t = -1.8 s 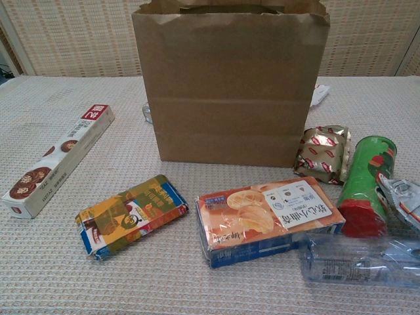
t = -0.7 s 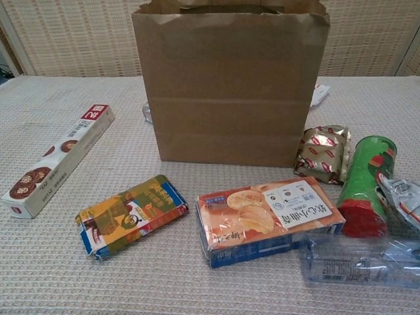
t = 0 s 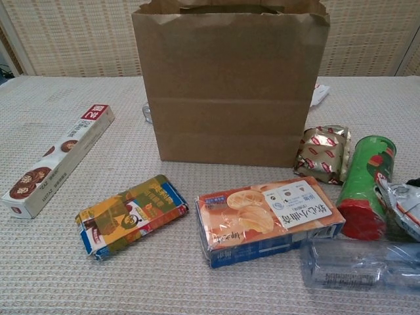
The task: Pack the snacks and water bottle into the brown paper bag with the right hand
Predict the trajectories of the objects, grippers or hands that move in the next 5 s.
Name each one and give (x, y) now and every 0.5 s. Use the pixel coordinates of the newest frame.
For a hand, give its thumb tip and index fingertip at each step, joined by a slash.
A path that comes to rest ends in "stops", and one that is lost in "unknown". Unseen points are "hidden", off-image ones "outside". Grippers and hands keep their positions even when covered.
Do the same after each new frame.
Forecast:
silver snack packet: (406, 207) (416, 102) hidden (289, 4) (283, 9) hidden hidden hidden hidden hidden hidden
green chip can with red lid: (367, 187) (367, 187) (367, 187) (367, 187) (367, 187) (368, 187) (369, 187) (369, 187) (369, 187) (377, 190) (410, 62)
right robot hand: (419, 233)/(407, 186) outside outside outside outside outside outside (414, 174)/(348, 120) (401, 207)/(330, 162) (400, 202)/(348, 173) (419, 69)/(395, 43)

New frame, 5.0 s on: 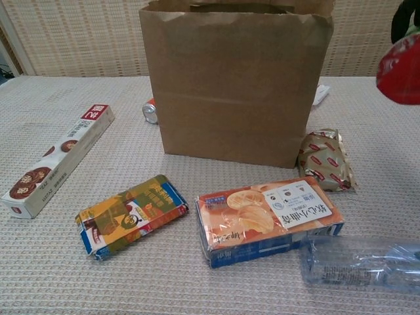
green chip can with red lid: (410, 62) hidden hidden (299, 3) (257, 4) hidden hidden hidden hidden hidden hidden
right robot hand: (419, 69)/(395, 43) outside outside outside outside outside outside (419, 119)/(376, 49) (419, 194)/(370, 127) (419, 261)/(365, 193) (418, 289)/(365, 233)

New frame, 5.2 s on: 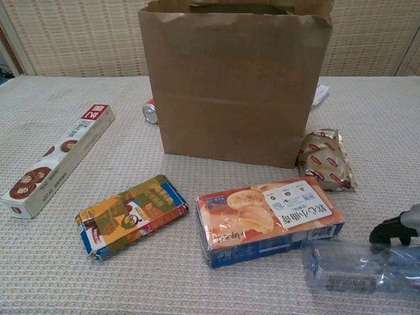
clear plastic water bottle: (369, 270) (363, 229) (350, 52) (335, 2) (290, 6) (268, 15) hidden hidden hidden hidden hidden
right robot hand: (417, 289)/(373, 248) (408, 255)/(372, 216) (360, 84)/(371, 56) outside (256, 3)/(276, 1) outside outside (412, 135)/(380, 70) (384, 192)/(339, 127) (354, 193)/(319, 130) (339, 191)/(310, 137)

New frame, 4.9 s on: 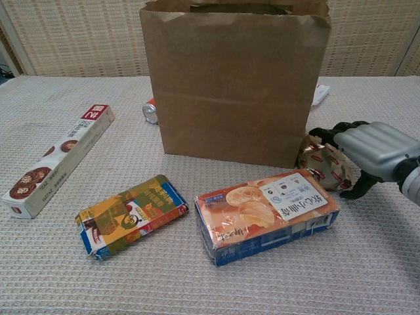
gold snack packet with red logos: (325, 163) (324, 158) (356, 99) hidden (266, 7) (269, 8) hidden hidden hidden hidden hidden
orange and blue cookie box: (265, 215) (265, 215) (265, 215) (265, 215) (265, 215) (265, 215) (265, 215) (265, 215) (265, 215) (265, 215) (259, 204)
right robot hand: (340, 195)/(309, 133) (335, 180)/(313, 146) (374, 123)/(347, 83) outside (276, 14)/(262, 1) (282, 12)/(264, 1) outside (360, 1)/(341, 0) (412, 182)/(323, 90) (370, 239)/(288, 165) (320, 237)/(259, 169)

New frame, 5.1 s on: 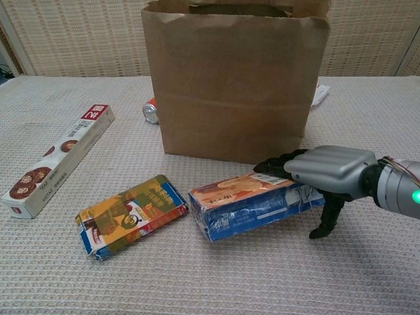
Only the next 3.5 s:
orange and blue cookie box: (258, 201) (251, 211) (231, 194) (207, 37) hidden (253, 3) (257, 11) hidden
right robot hand: (310, 236)/(253, 169) (287, 219)/(257, 172) (276, 204)/(245, 150) (259, 70)/(270, 3) outside (292, 13)/(285, 0) (302, 22)/(288, 0) (307, 8)/(294, 0)

